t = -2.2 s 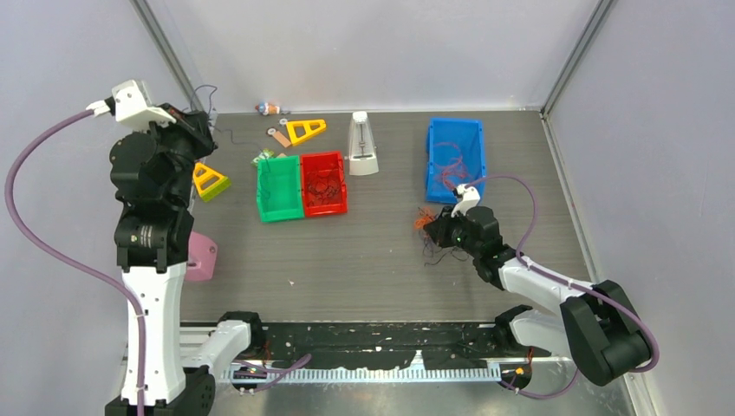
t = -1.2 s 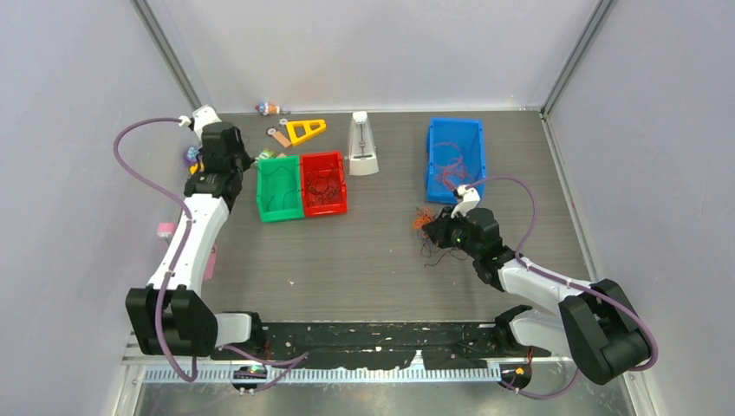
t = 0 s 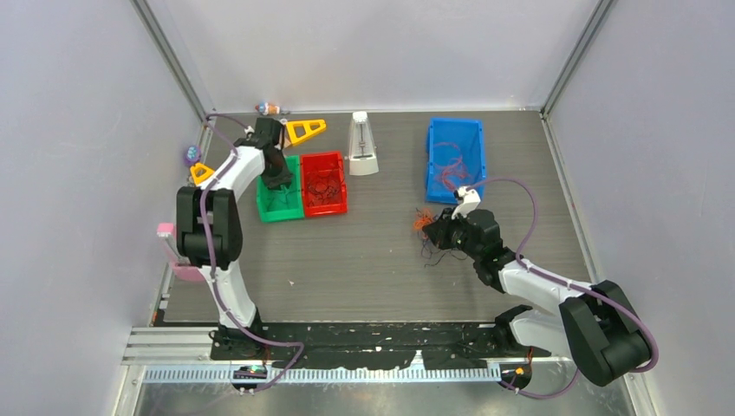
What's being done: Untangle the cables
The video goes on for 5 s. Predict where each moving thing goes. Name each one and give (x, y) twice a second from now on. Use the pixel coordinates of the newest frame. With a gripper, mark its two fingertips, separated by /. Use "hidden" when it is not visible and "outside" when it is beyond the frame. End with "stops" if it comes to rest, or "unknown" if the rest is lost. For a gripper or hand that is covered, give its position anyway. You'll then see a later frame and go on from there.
thin black cable: (441, 245) (399, 246) (382, 242) (378, 242) (382, 242) (398, 235) (436, 216) (478, 205) (509, 203) (491, 208) (430, 198)
thin purple cable: (438, 241) (388, 242) (374, 243) (371, 244) (372, 244) (375, 242) (374, 232) (373, 225) (418, 218) (486, 213) (419, 216)
thin purple cable: (434, 238) (381, 241) (368, 246) (365, 247) (365, 247) (366, 246) (352, 239) (325, 234) (306, 233) (316, 238) (337, 246)
thin orange cable: (424, 219) (366, 230) (348, 244) (345, 248) (343, 249) (344, 252) (332, 252) (303, 246) (286, 243) (304, 249) (320, 256)
robot's left gripper: (282, 188)/(288, 186) (273, 185)/(302, 176) (322, 217)/(347, 221) (333, 231)/(353, 237) (344, 230)/(361, 237) (359, 240)/(363, 241) (339, 236)/(339, 236) (291, 223)/(292, 223) (258, 231)/(259, 230) (301, 228)/(302, 228) (316, 229)/(337, 237)
robot's right gripper: (424, 228)/(426, 228) (369, 227)/(386, 218) (395, 231)/(415, 227) (385, 245)/(406, 240) (387, 236)/(389, 236) (405, 231)/(406, 231) (499, 193)/(501, 193) (542, 182)/(543, 183) (576, 189)/(577, 190) (517, 172)/(519, 173) (450, 153)/(451, 152)

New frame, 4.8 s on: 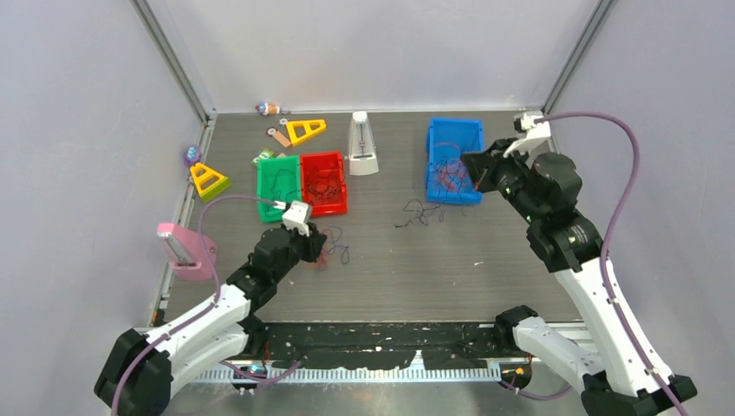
thin black cable: (436, 202) (419, 191) (412, 195) (413, 195) (429, 185) (470, 182) (498, 189) (406, 181) (363, 113) (328, 88) (319, 89)
thin purple cable: (420, 213) (413, 222) (403, 228) (406, 228) (378, 222) (346, 228) (325, 247) stops
robot's left gripper: (318, 232)/(325, 234) (328, 212)/(351, 226) (370, 199)/(388, 220) (399, 186)/(410, 202) (359, 183)/(360, 183) (288, 214)/(289, 214) (272, 222)/(273, 222) (283, 224)/(284, 224) stops
robot's right gripper: (464, 155)/(465, 155) (436, 154)/(437, 154) (428, 158)/(429, 157) (427, 157)/(427, 157) (472, 150)/(473, 150) (536, 159)/(538, 160) (508, 163)/(510, 163) (438, 131)/(439, 131) (369, 63)/(370, 63) (337, 28)/(338, 28) (321, 76)/(322, 75)

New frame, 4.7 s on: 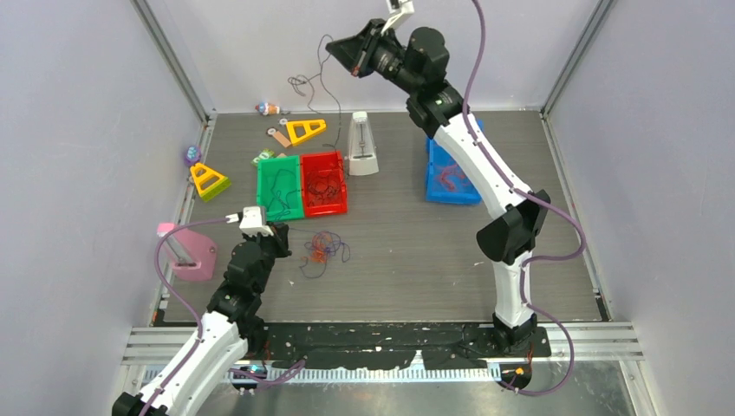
thin black cable: (318, 88) (320, 90) (315, 87) (299, 90) (317, 151) (321, 170) (325, 187) (328, 188) stops
thin purple cable: (322, 251) (322, 251) (322, 251) (322, 251) (322, 251) (322, 251) (322, 251) (322, 251) (322, 251) (322, 247) (341, 240)
robot's left gripper: (285, 225)/(286, 225) (285, 225)/(286, 225) (285, 225)/(286, 225) (285, 225)/(286, 225) (285, 225)/(286, 225) (285, 225)/(286, 225) (285, 225)/(286, 225) (285, 225)/(286, 225) (287, 226)/(288, 226) (296, 208)/(297, 209) (330, 206)/(330, 206)
robot's right gripper: (325, 48)/(326, 48) (321, 76)/(321, 76) (322, 33)/(323, 33) (304, 44)/(305, 44) (308, 102)/(309, 101) (330, 163)/(331, 163) (310, 164)/(311, 164) (319, 185)/(327, 179) (308, 163)/(332, 147) (349, 219)/(373, 201) (354, 250)/(372, 228)

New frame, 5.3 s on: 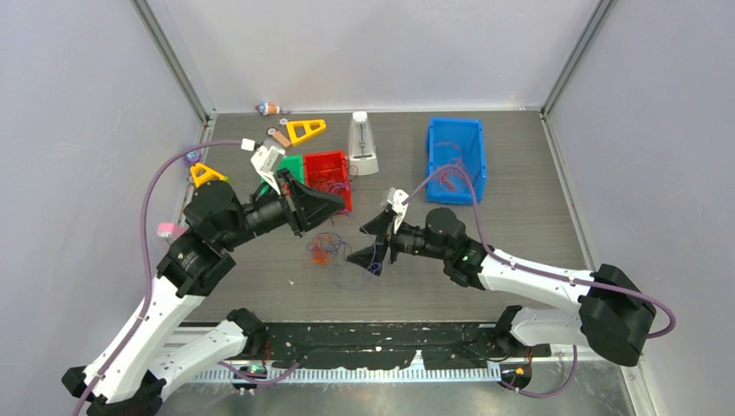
thin purple cable: (353, 236) (318, 213) (284, 191) stops
robot's left gripper: (345, 200)/(345, 201) (329, 174)/(330, 174) (265, 145)/(266, 145) (263, 145)/(264, 144) (277, 163)/(278, 163) (264, 175)/(291, 170) (265, 208)/(296, 199) (279, 239)/(306, 232) (289, 243)/(315, 237) (296, 243)/(315, 239) (300, 244)/(315, 241)
robot's right gripper: (348, 257)/(359, 230) (353, 247)/(367, 224) (367, 238)/(390, 224) (365, 235)/(387, 221) (360, 234)/(383, 220) (345, 243)/(366, 229) (318, 218)/(333, 213) (322, 207)/(331, 205) (330, 205)/(348, 200) (334, 218)/(347, 215) (321, 190)/(322, 190)

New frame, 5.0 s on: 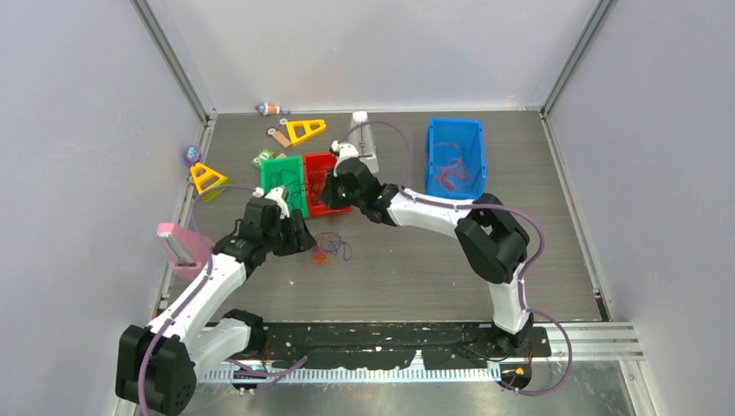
thin purple cable: (331, 245) (331, 245) (331, 245) (331, 245) (330, 243) (330, 241) (337, 240) (350, 233) (397, 216) (447, 213) (414, 226)
thin orange cable: (320, 254) (320, 254) (320, 254) (320, 254) (320, 253) (321, 251) (324, 247) (322, 241) (295, 232) (265, 217) (277, 197)
robot's left gripper: (299, 244)/(315, 241) (300, 244)/(315, 241) (301, 244)/(315, 242) (306, 246)/(320, 244) (293, 244)/(319, 240) (289, 261)/(309, 258) (294, 261)/(317, 261) (320, 247)/(320, 247) (289, 235)/(290, 235) (255, 229)/(256, 229) (271, 197)/(272, 196)
robot's right gripper: (323, 197)/(324, 197) (324, 185)/(325, 184) (322, 191)/(337, 186) (338, 212)/(360, 204) (333, 255)/(350, 245) (347, 245)/(348, 245) (351, 244)/(352, 244) (359, 238)/(360, 237) (441, 207)/(442, 208) (480, 197)/(481, 198) (439, 206)/(440, 205)

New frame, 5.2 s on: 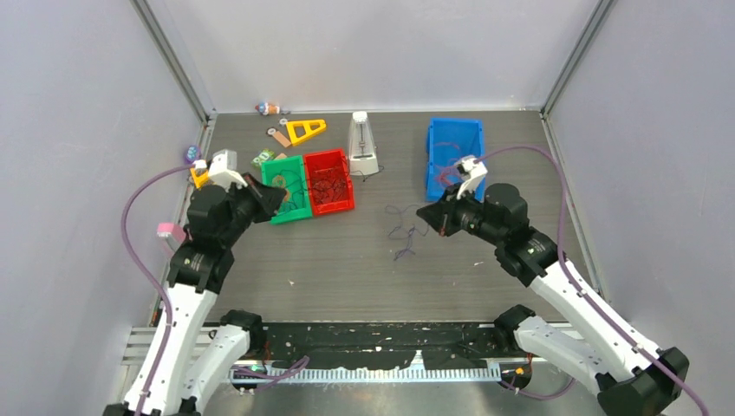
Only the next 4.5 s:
thin purple cable: (404, 230) (355, 266) (351, 255) (351, 256) (350, 258) (349, 260) (348, 260) (341, 255) (313, 227) (284, 198)
thin orange cable: (281, 191) (332, 185) (386, 213) (403, 237) (406, 241) (420, 228) (453, 180) stops
robot's left gripper: (284, 189)/(285, 189) (315, 166)/(316, 166) (372, 195)/(395, 199) (336, 216)/(367, 226) (327, 244)/(357, 254) (334, 258)/(363, 268) (351, 257)/(355, 258) (341, 256)/(342, 256) (299, 214)/(300, 214) (283, 194)/(284, 194)
robot's right gripper: (419, 211)/(420, 211) (368, 222)/(391, 205) (423, 206)/(454, 204) (411, 233)/(443, 228) (393, 231)/(419, 224) (411, 222)/(413, 221) (460, 149)/(463, 150) (444, 142)/(477, 147) (440, 156)/(473, 161) (439, 158)/(471, 163)

